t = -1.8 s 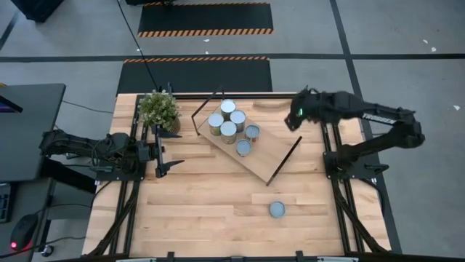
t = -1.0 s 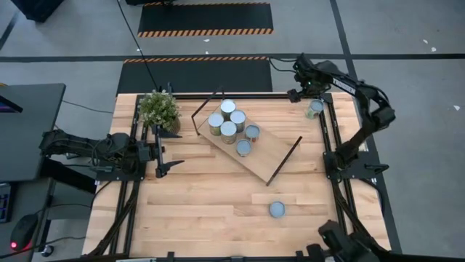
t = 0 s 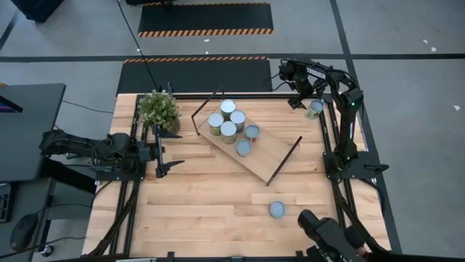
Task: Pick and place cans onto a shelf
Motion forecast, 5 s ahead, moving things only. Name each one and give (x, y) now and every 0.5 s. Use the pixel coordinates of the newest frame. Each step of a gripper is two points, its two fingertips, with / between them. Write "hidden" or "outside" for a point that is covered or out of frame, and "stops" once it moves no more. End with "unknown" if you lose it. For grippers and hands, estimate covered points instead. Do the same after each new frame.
green-labelled can: (314, 109) (314, 109) (314, 109) (313, 109) (313, 109) (312, 109) (312, 110) (310, 116) (306, 122) (304, 124) (310, 127)
robot's right gripper: (306, 110)/(320, 100) (305, 109)/(318, 100) (304, 109)/(317, 100) (301, 113)/(314, 105) (294, 105)/(308, 97) (304, 106)/(318, 98) (305, 106)/(319, 99) (303, 115)/(316, 107) (300, 123)/(312, 114) (296, 128)/(310, 119) (303, 132)/(314, 124)

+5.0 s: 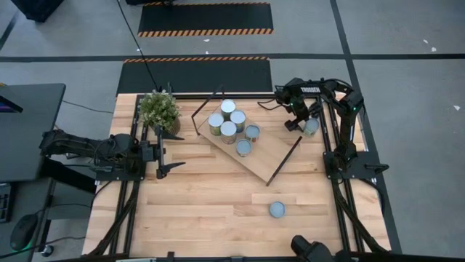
green-labelled can: (310, 127) (311, 126) (311, 126) (311, 126) (311, 126) (311, 126) (307, 126) (299, 123) hidden hidden hidden
robot's right gripper: (303, 132)/(314, 124) (301, 130)/(311, 120) (302, 122)/(313, 109) (299, 123)/(314, 112) (304, 124)/(320, 116) (305, 125)/(321, 119) (301, 131)/(316, 125) (292, 122)/(303, 117) (274, 123)/(283, 114) (264, 152)/(272, 141) (256, 168)/(257, 153)

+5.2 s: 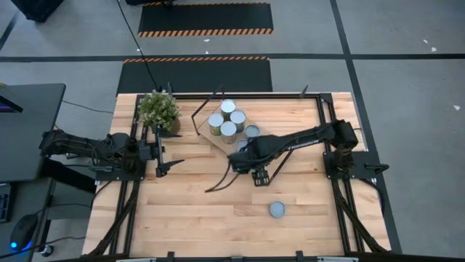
robot's right gripper: (257, 172)/(255, 157) (260, 176)/(253, 162) (258, 174)/(249, 162) (251, 159)/(242, 147) (258, 153)/(246, 144) (256, 161)/(242, 155) (258, 163)/(244, 157) (260, 158)/(247, 151) (262, 158)/(248, 151) (262, 158)/(248, 148) (259, 156)/(246, 144)

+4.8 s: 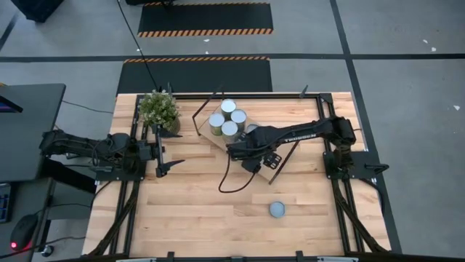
short silver can: (277, 210) (277, 210) (277, 210) hidden hidden hidden hidden hidden hidden hidden (262, 173)
robot's right gripper: (264, 157)/(249, 147) (248, 169)/(235, 156) (254, 214)/(243, 197) (273, 223)/(262, 205) (286, 219)/(273, 203) (270, 214)/(261, 202) (249, 186)/(240, 173) (262, 182)/(251, 171) (268, 178)/(259, 166) (266, 183)/(260, 169) (260, 184)/(263, 170)

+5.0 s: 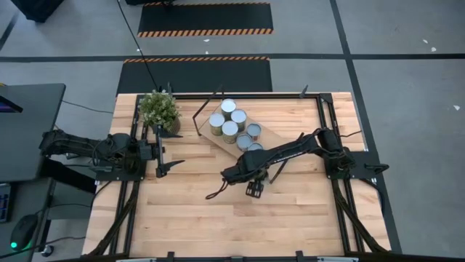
robot's left gripper: (183, 137)/(185, 160) (183, 137)/(185, 160) (183, 137)/(185, 160) (183, 137)/(185, 160) (183, 137)/(185, 160) (183, 137)/(185, 160) (183, 137)/(185, 160) (183, 136)/(184, 160) (174, 126)/(175, 149) (168, 126)/(168, 148) (169, 128)/(169, 148)
robot's right gripper: (260, 184)/(263, 170) (260, 179)/(265, 165) (261, 176)/(269, 164) (264, 176)/(272, 162) (263, 170)/(272, 155) (264, 158)/(271, 142) (268, 175)/(270, 157) (277, 167)/(277, 150) (290, 158)/(289, 141) (295, 160)/(293, 143) (301, 170)/(297, 156)

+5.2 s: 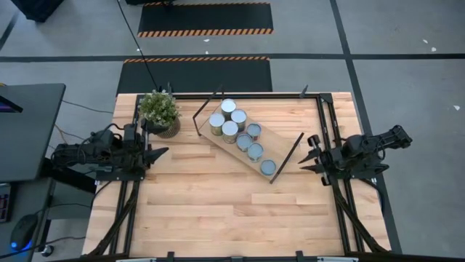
robot's left gripper: (169, 128)/(169, 148) (167, 123)/(171, 141) (169, 124)/(172, 143) (166, 120)/(173, 136) (167, 122)/(175, 136) (175, 127)/(180, 145) stops
robot's right gripper: (300, 168)/(298, 162) (293, 165)/(293, 165) (291, 161)/(291, 161) (287, 158)/(287, 158) (287, 156)/(287, 155) stops

